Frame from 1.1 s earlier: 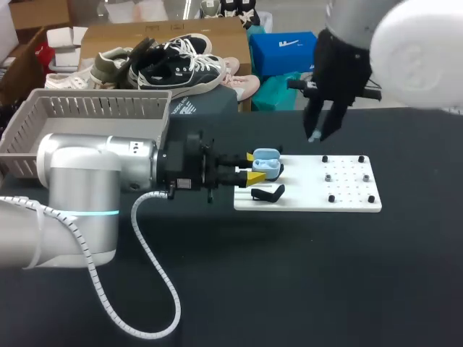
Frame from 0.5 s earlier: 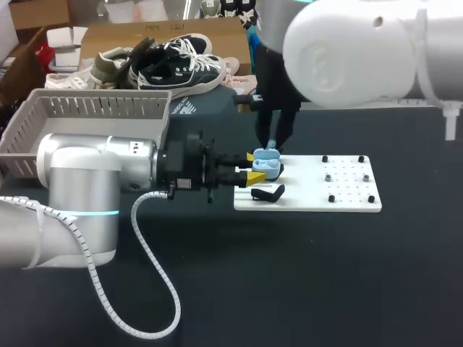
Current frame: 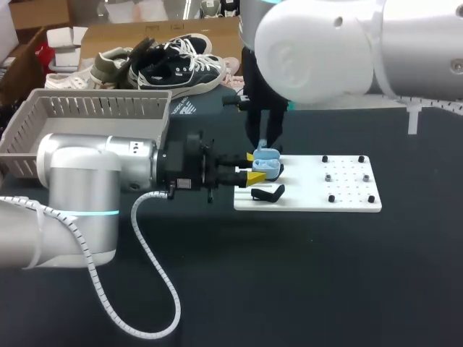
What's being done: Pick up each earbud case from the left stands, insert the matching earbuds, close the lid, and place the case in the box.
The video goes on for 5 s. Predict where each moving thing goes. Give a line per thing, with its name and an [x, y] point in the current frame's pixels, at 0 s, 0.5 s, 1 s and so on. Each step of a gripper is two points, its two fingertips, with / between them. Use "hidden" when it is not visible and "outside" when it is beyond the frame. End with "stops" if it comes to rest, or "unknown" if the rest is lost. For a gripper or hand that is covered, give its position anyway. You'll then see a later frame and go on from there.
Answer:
light blue earbud: [262, 145] [264, 147] [263, 153] [260, 155] [260, 156] [260, 160] [261, 162] [261, 163] [261, 163] [261, 163] hidden
robot's right gripper: [259, 145]/[267, 145] [260, 148]/[268, 147] [259, 155]/[267, 153] [256, 157]/[263, 155] [256, 158]/[264, 157] [257, 161]/[264, 160] [249, 161]/[268, 158] [257, 142]/[294, 141] [269, 139]/[315, 140] [270, 150]/[316, 151] [270, 154]/[317, 155]

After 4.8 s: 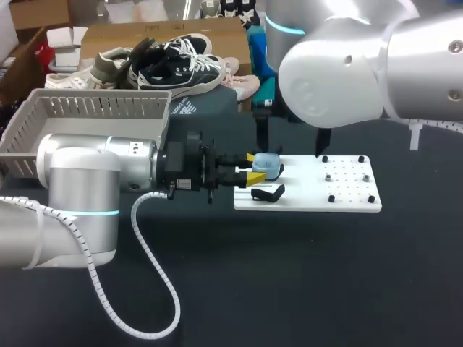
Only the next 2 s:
light blue earbud case: [266, 166] [264, 167] [217, 148] [157, 129] [132, 114]
robot's left gripper: [263, 164]/[263, 175] [261, 163]/[261, 174] [213, 146]/[215, 154] [149, 129]/[154, 136] [121, 115]/[128, 120]
robot's right gripper: [270, 154]/[316, 154] [275, 145]/[322, 149] [295, 145]/[343, 155] stops

